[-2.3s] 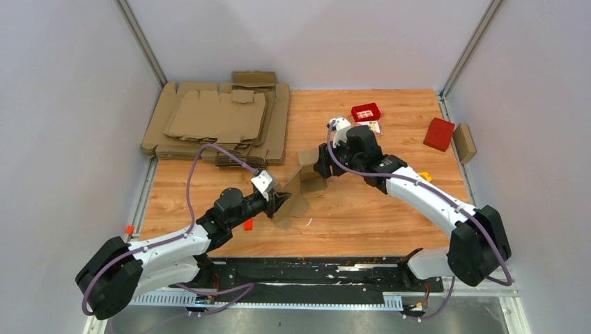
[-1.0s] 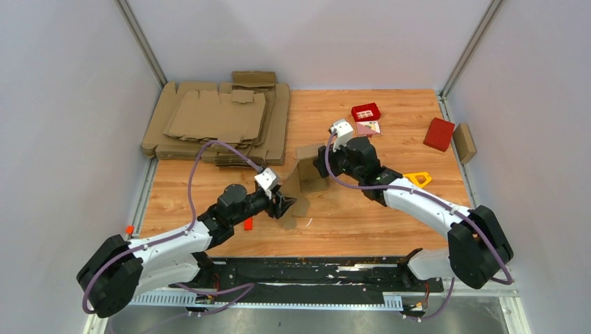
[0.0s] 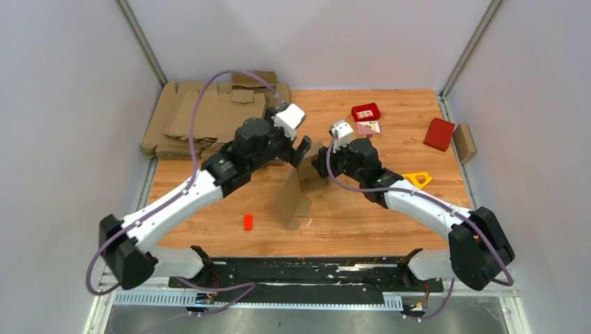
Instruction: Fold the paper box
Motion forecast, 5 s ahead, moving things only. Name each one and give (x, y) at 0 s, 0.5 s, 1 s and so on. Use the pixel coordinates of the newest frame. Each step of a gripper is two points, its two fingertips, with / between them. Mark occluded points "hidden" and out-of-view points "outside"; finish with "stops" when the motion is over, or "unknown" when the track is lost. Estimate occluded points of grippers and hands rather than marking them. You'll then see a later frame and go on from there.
brown cardboard box: (302, 185) (302, 185) (302, 186) (302, 187) (300, 190) (296, 197) (296, 203) (297, 210) (296, 211) (293, 211) (279, 211)
robot's left gripper: (289, 127)/(310, 146) (298, 134)/(312, 155) (300, 138)/(312, 161) (298, 140)/(310, 163) (299, 146)/(304, 157) (301, 149)/(301, 149) (302, 166)/(302, 166) (303, 177)/(306, 182) (306, 181)/(307, 183) (301, 173)/(310, 192) (281, 161)/(298, 175)
robot's right gripper: (313, 162)/(325, 155) (314, 164)/(325, 158) (315, 163)/(325, 158) (315, 162)/(324, 157) (318, 162)/(327, 158) (321, 166)/(335, 161) (328, 172)/(349, 165) (338, 190)/(356, 188) (338, 191)/(353, 190) (335, 194)/(349, 193) (336, 196)/(349, 194)

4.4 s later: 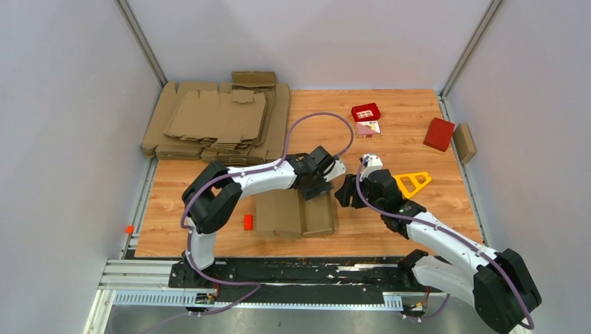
brown cardboard box: (295, 211) (279, 211) (279, 211) (278, 211) (277, 211) (278, 211) (280, 212) (288, 212) (289, 212) (289, 212) (294, 212)
robot's left gripper: (301, 175)/(310, 192) (287, 159)/(304, 175) (236, 190)/(250, 191) (237, 197)/(250, 195) (238, 196)/(251, 194) (240, 201)/(253, 198) (250, 203)/(259, 200) (260, 186)/(260, 186) (248, 195)/(262, 194) stops
robot's right gripper: (336, 194)/(349, 192) (335, 196)/(349, 194) (322, 185)/(332, 182) (293, 180)/(294, 180) (285, 181)/(286, 181) (289, 174)/(295, 173) (304, 188)/(316, 183) (319, 194)/(334, 187) (319, 206)/(339, 196) (305, 206)/(328, 195) (308, 206)/(332, 196)

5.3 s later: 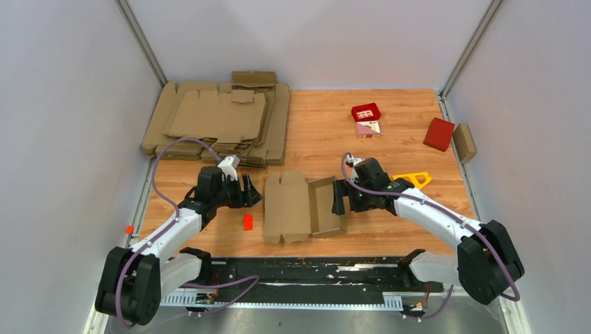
brown cardboard box: (303, 208) (306, 205) (309, 203) (311, 203) (312, 203) (319, 203) (320, 203) (320, 203) (320, 202) (313, 201) (318, 181)
robot's left gripper: (246, 197)/(261, 196) (261, 201)/(273, 200) (284, 196)/(293, 196) (291, 183)/(300, 183) (295, 182)/(305, 182) (296, 182)/(306, 184) (294, 185)/(304, 188) (298, 185)/(307, 189) (298, 186)/(307, 189) (295, 184)/(305, 189) (277, 179)/(291, 181)
robot's right gripper: (332, 211)/(355, 207) (331, 216)/(345, 213) (321, 221)/(333, 218) (316, 225)/(333, 217) (325, 181)/(346, 172) (314, 170)/(327, 161) (315, 170)/(326, 160) (304, 172)/(312, 155) (303, 174)/(305, 163) (315, 168)/(315, 167) (344, 153)/(345, 153)

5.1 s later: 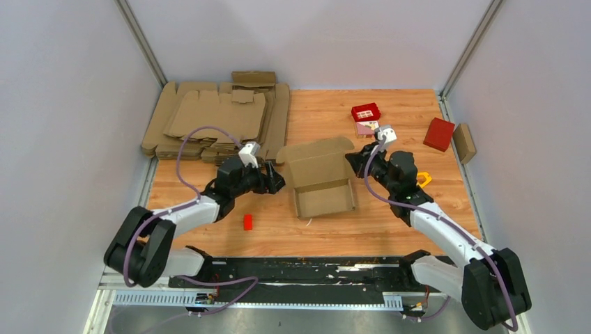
brown cardboard box: (319, 177) (322, 179) (318, 180) (314, 182) (313, 186) (312, 191) (311, 192) (311, 192) (312, 194) stops
robot's left gripper: (272, 179)/(288, 180) (242, 164)/(260, 162) (273, 168)/(287, 172) (268, 168)/(282, 170) (279, 169)/(280, 169) (283, 172)/(283, 172) (284, 171)/(284, 171) (285, 171)/(285, 171) (285, 173)/(285, 173) (276, 178)/(282, 180) (268, 167)/(282, 172)
robot's right gripper: (347, 154)/(348, 154) (352, 162)/(354, 162) (349, 162)/(350, 161) (344, 164)/(345, 163) (340, 167)/(341, 167) (336, 172)/(340, 171) (338, 180)/(350, 177) (341, 183)/(352, 181) (346, 183)/(347, 183) (347, 181)/(348, 181) (348, 185)/(359, 182)

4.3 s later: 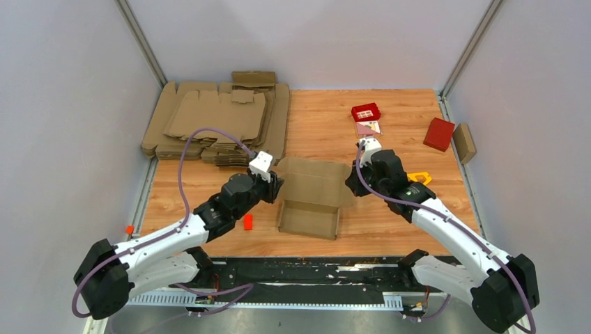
brown cardboard box: (313, 197) (313, 197) (313, 197) (313, 196) (312, 189) (313, 168) (313, 166) (312, 165) (311, 169) (311, 173) (313, 175)
robot's left gripper: (277, 176)/(283, 179) (269, 173)/(281, 178) (274, 167)/(286, 172) (279, 173)/(285, 176) (283, 176)/(283, 176) (282, 159)/(282, 159) (282, 154)/(282, 154) (282, 160)/(282, 160) (284, 161)/(284, 161) (284, 166)/(284, 166) (284, 168)/(284, 168)
robot's right gripper: (346, 182)/(348, 182) (347, 182)/(355, 180) (347, 187)/(357, 185) (346, 190)/(350, 189) (344, 185)/(346, 185) (341, 161)/(343, 160) (339, 147)/(340, 147) (337, 156)/(338, 156) (338, 163)/(339, 163) (338, 172)/(341, 172) (338, 178)/(353, 176)

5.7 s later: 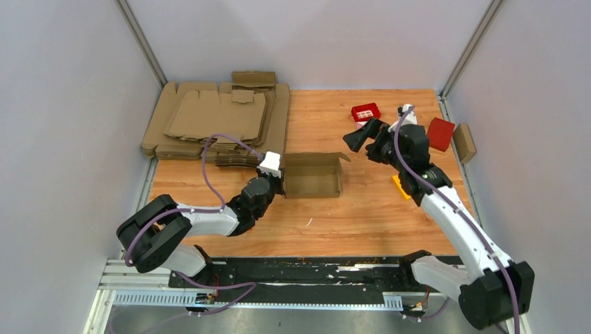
brown cardboard box: (313, 175) (313, 175) (312, 177) (313, 178) (316, 181) (314, 182) (313, 181) (314, 182) (313, 186) stops
robot's left gripper: (284, 168)/(284, 168) (284, 168)/(284, 168) (286, 169)/(286, 169) (288, 169)/(288, 169) (291, 171)/(291, 171) (283, 184)/(290, 186) (271, 189)/(286, 195) (267, 176)/(282, 180) (273, 176)/(288, 181) (274, 177)/(287, 181) (267, 179)/(280, 183)
robot's right gripper: (345, 137)/(366, 146) (335, 137)/(353, 152) (325, 152)/(339, 166) (326, 159)/(337, 170) (328, 161)/(340, 171) (331, 164)/(341, 171) (333, 169)/(342, 173) (330, 176)/(344, 179) (331, 186)/(344, 188) (330, 187)/(341, 187) (336, 176)/(356, 174)

